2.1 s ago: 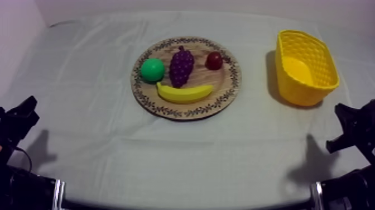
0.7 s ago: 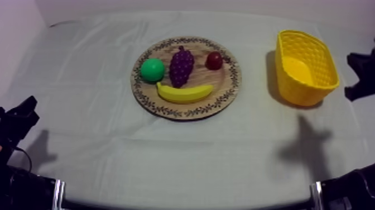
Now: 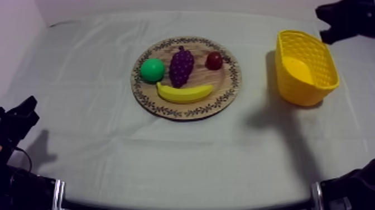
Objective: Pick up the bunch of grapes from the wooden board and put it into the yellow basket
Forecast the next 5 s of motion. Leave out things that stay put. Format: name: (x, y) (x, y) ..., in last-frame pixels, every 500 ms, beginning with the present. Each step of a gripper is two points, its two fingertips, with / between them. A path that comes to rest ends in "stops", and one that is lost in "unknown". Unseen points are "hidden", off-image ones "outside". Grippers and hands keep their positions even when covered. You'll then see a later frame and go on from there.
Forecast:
robot's right gripper: (320, 13)/(320, 13) outside outside outside (185, 6)/(185, 6) (184, 1)/(185, 1) (186, 4)/(187, 4) (180, 14)/(189, 13) (158, 28)/(205, 20) (160, 49)/(202, 39) (159, 65)/(196, 56)

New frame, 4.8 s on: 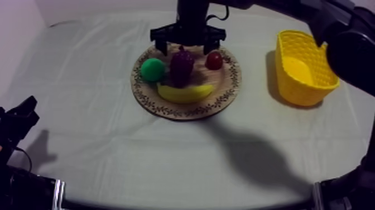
purple bunch of grapes: (182, 67) (182, 67) (182, 67) (182, 67) (183, 66) (195, 61) (234, 51) (285, 69) (312, 59) (325, 35) (331, 19)
green toy pear: (152, 70) (144, 63) (139, 59) (139, 60) (138, 60) stops
robot's right gripper: (162, 59)/(201, 50) (157, 73)/(192, 63) (160, 70)/(194, 62) (163, 69)/(195, 62) (166, 69)/(190, 63) (173, 65)/(197, 59) (210, 50)/(234, 43) (266, 64)/(290, 56) (295, 54)/(320, 50) (307, 26)/(333, 26) (316, 8)/(341, 12)

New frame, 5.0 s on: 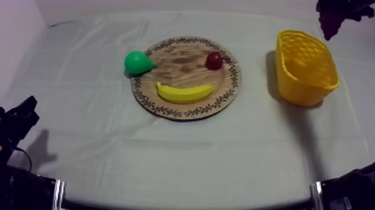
purple bunch of grapes: (331, 19) (323, 39) (315, 53) (312, 55) (303, 62) (293, 66) stops
robot's right gripper: (316, 8)/(341, 12) (308, 32)/(332, 34) (300, 48)/(323, 49) (299, 50)/(321, 51) (294, 50)/(326, 51) (300, 51)/(329, 52) (312, 50)/(318, 50) (323, 33)/(326, 33) (339, 37)/(341, 37) (355, 66)/(356, 66) (345, 99)/(345, 99)

